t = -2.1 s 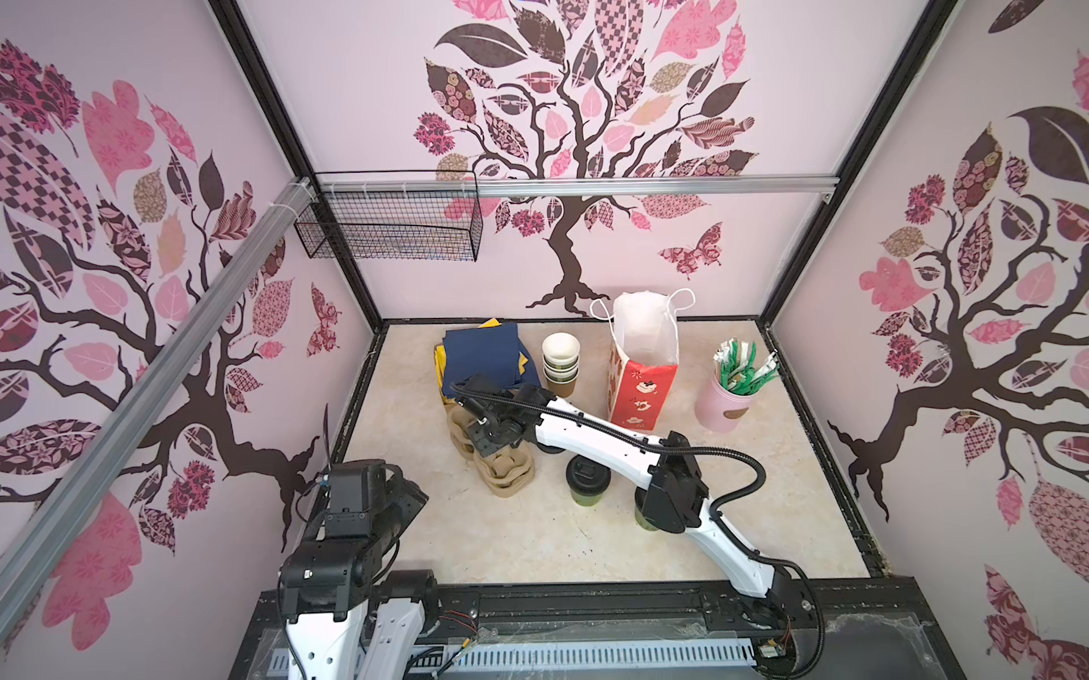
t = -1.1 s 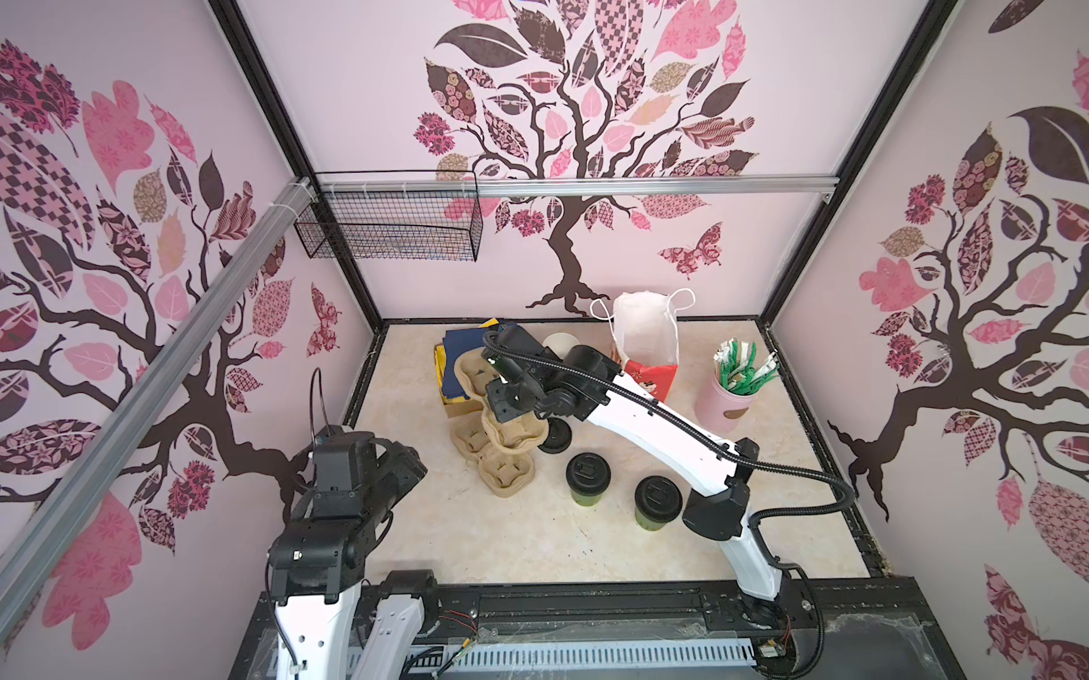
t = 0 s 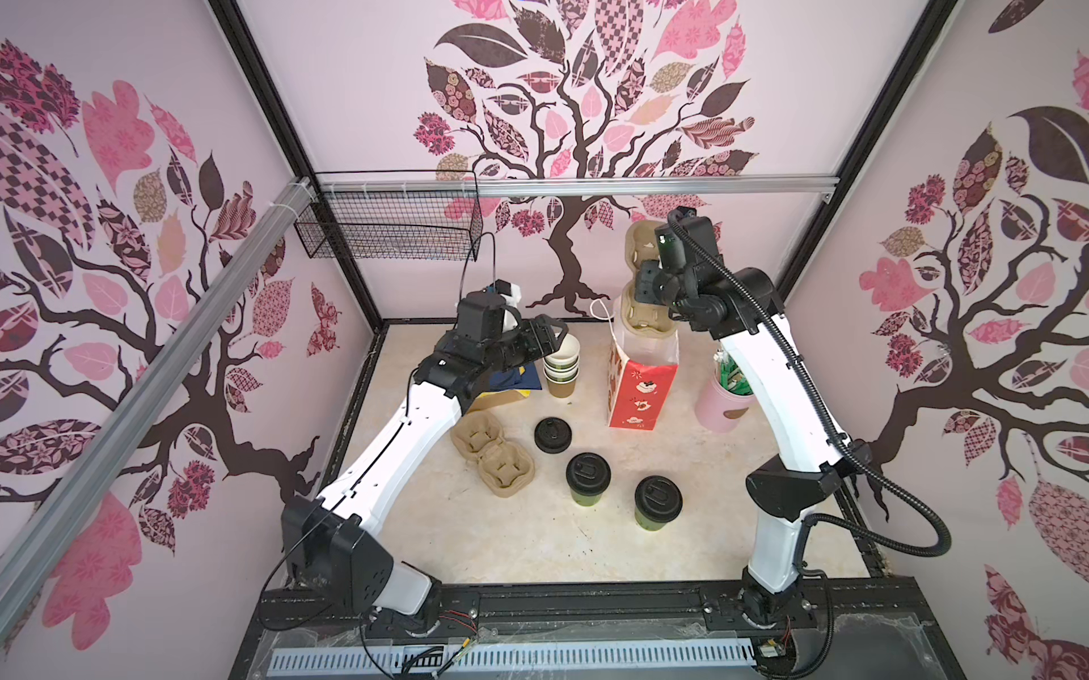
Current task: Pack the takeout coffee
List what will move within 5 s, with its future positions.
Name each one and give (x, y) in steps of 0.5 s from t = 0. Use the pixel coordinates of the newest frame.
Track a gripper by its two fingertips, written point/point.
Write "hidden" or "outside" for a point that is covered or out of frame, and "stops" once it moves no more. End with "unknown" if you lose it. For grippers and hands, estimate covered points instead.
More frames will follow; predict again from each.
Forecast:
brown pulp cup carrier: (647, 279) (637, 292) (642, 306) (644, 313) (647, 318) (648, 322) (646, 325) (639, 333) (649, 341) (652, 346) (643, 349)
red and white paper bag: (642, 360) (642, 360) (642, 360) (642, 360) (640, 361) (634, 364) (627, 367) (623, 367) (628, 373) stops
robot's left gripper: (541, 339)/(566, 328) (575, 322)/(599, 309) (591, 316)/(611, 304) (596, 311)/(607, 305) (602, 312)/(603, 311) (602, 309)/(602, 308) (605, 322)/(605, 322) (600, 319)/(601, 318) (614, 313)/(614, 313) (628, 326)/(628, 325) (608, 328)/(608, 327)
robot's right gripper: (644, 275)/(658, 277) (632, 289)/(645, 290) (639, 297)/(652, 297) (641, 305)/(654, 305) (642, 310)/(655, 310) (643, 318)/(656, 318) (642, 318)/(655, 318) (630, 331)/(642, 332) (644, 335)/(657, 337) (661, 341)/(674, 343) (646, 352)/(658, 356)

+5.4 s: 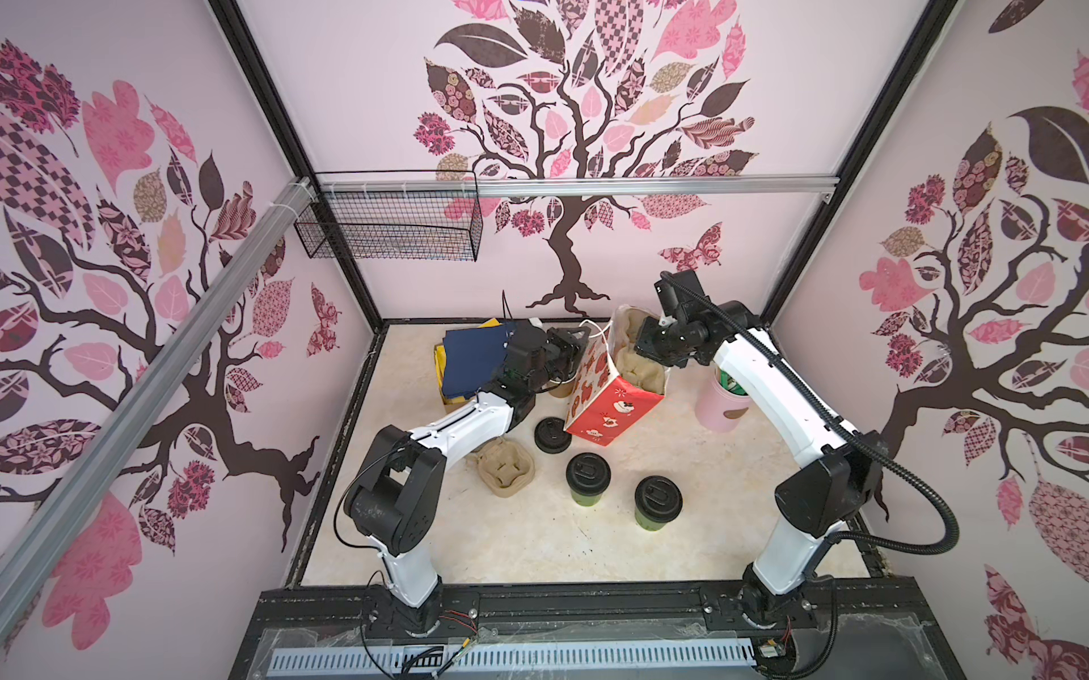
brown pulp cup carrier: (636, 352) (634, 350) (632, 348) (638, 350) (650, 358) (651, 362) (647, 371) hidden hidden hidden hidden
red and white paper bag: (616, 379) (616, 378) (616, 378) (632, 380) stops
robot's left gripper: (587, 338)/(589, 328) (564, 356)/(567, 349) (562, 406)/(564, 403) (599, 413)/(601, 410) (580, 386)/(584, 380) (573, 348)/(585, 334) (587, 353)/(599, 340) (585, 353)/(597, 340) (574, 346)/(586, 333) (566, 345)/(579, 332) (564, 343)/(577, 331)
robot's right gripper: (636, 347)/(648, 352) (626, 349)/(637, 354) (627, 346)/(638, 351) (633, 349)/(644, 353) (646, 358)/(658, 361) (643, 361)/(655, 364) (639, 368)/(650, 370) (638, 377)/(649, 380) (637, 386)/(649, 389) (632, 385)/(653, 389) (638, 372)/(658, 378)

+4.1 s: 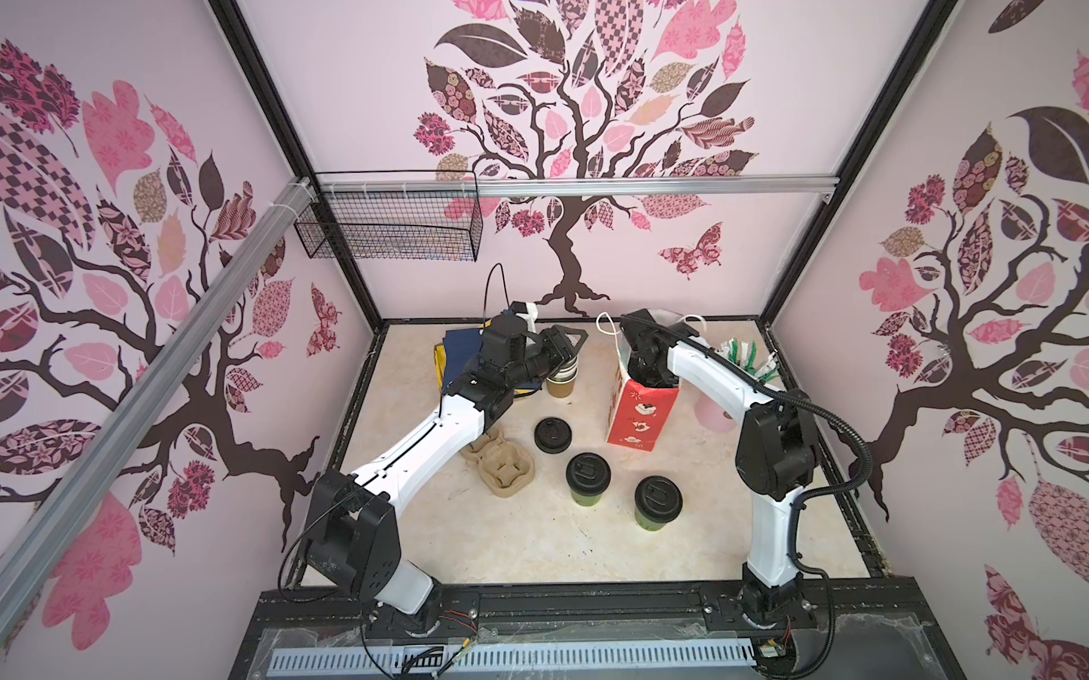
red and white paper bag: (643, 382) (640, 383) (638, 384) (634, 383) (629, 382) (624, 380) (621, 379) (621, 379) (622, 379) (628, 378) (636, 380)
robot's right gripper: (636, 387)/(650, 390) (633, 383)/(654, 388) (639, 372)/(660, 378) (640, 356)/(663, 363) (637, 345)/(659, 352) (629, 326)/(652, 333) (650, 316)/(679, 322) (648, 356)/(672, 361) (651, 354)/(662, 356) (667, 350)/(667, 350) (676, 352)/(676, 352)

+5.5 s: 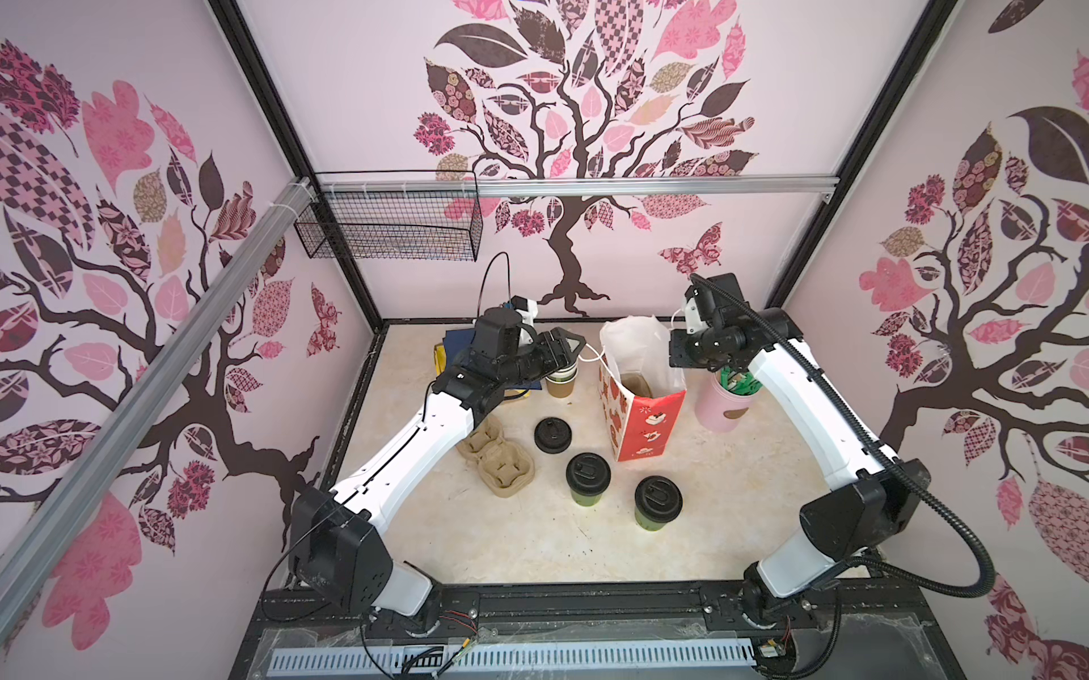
robot's left gripper: (562, 353)/(584, 341) (565, 355)/(586, 343) (547, 344)/(570, 333) (509, 361)/(534, 348) (502, 373)/(528, 358) stops
robot's right gripper: (676, 354)/(677, 354) (676, 356)/(688, 357) (680, 346)/(711, 348) (656, 433)/(689, 429) (659, 497)/(695, 491) (649, 504)/(686, 495) (643, 505)/(680, 493) (641, 500)/(678, 490) (640, 502)/(677, 493) (643, 502)/(676, 494) (652, 494)/(687, 485)

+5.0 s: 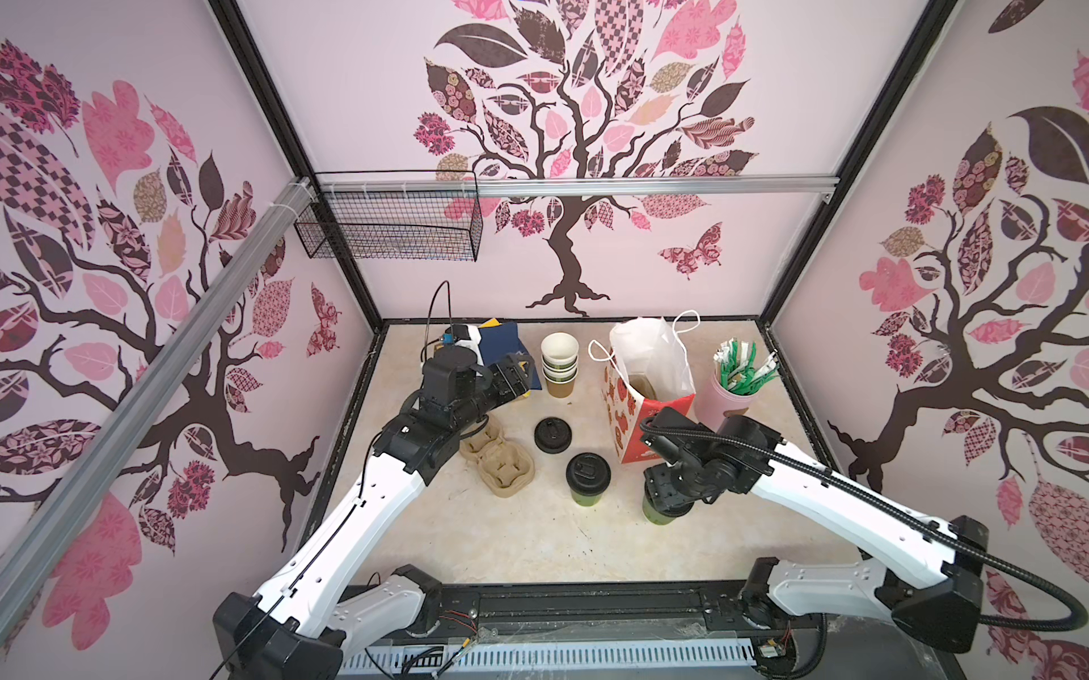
green coffee cup with black lid: (665, 496) (669, 478) (660, 442) (674, 367) (669, 356) (661, 366) (656, 375) (655, 379) (653, 383) stops
robot's left gripper: (506, 374)/(533, 361) (512, 370)/(538, 356) (529, 356)/(554, 344) (552, 347)/(577, 335) (575, 352)/(600, 342) (584, 354)/(601, 348) (591, 355)/(597, 353) stops
robot's right gripper: (652, 494)/(687, 485) (662, 476)/(696, 466) (663, 441)/(697, 432) (674, 365)/(712, 362) (655, 351)/(691, 347) (643, 366)/(676, 362) (643, 379)/(674, 375) (639, 383)/(669, 379) (638, 387)/(667, 384) (637, 396)/(665, 392) (636, 399)/(664, 395)

